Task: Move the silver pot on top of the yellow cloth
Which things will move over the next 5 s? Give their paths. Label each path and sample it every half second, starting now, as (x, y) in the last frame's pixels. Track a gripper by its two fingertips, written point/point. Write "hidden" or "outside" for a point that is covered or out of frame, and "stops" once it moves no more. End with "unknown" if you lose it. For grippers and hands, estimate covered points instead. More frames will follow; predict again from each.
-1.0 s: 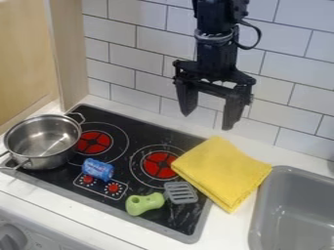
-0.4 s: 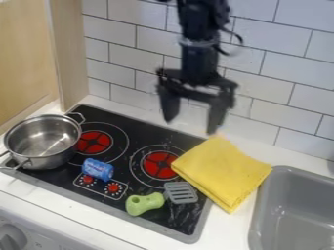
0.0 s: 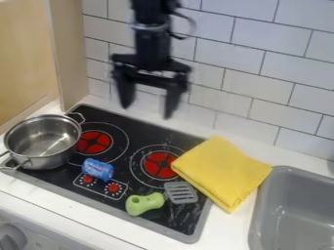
silver pot: (43, 142) (43, 142) (43, 142) (43, 142) (43, 142) (43, 142) (42, 142) (42, 140) (75, 130) (141, 129) (186, 133)
black robot gripper: (125, 109)/(166, 119) (80, 109)/(123, 117) (60, 117)/(104, 125) (59, 132)/(101, 141) (60, 145)/(97, 152) (62, 153)/(89, 158) (68, 154)/(78, 163) (68, 148)/(78, 157) (101, 138)/(111, 147) (166, 139)/(174, 149) (210, 145)/(218, 156)

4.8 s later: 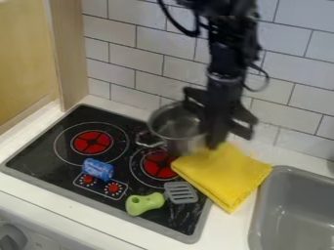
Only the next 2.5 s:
silver pot: (180, 129) (196, 140) (212, 151) (220, 155) stops
black robot gripper: (205, 139)/(212, 150) (217, 153)/(226, 165) (228, 166)/(239, 180) (225, 166)/(251, 186) (228, 147)/(261, 171) (231, 132)/(268, 159)

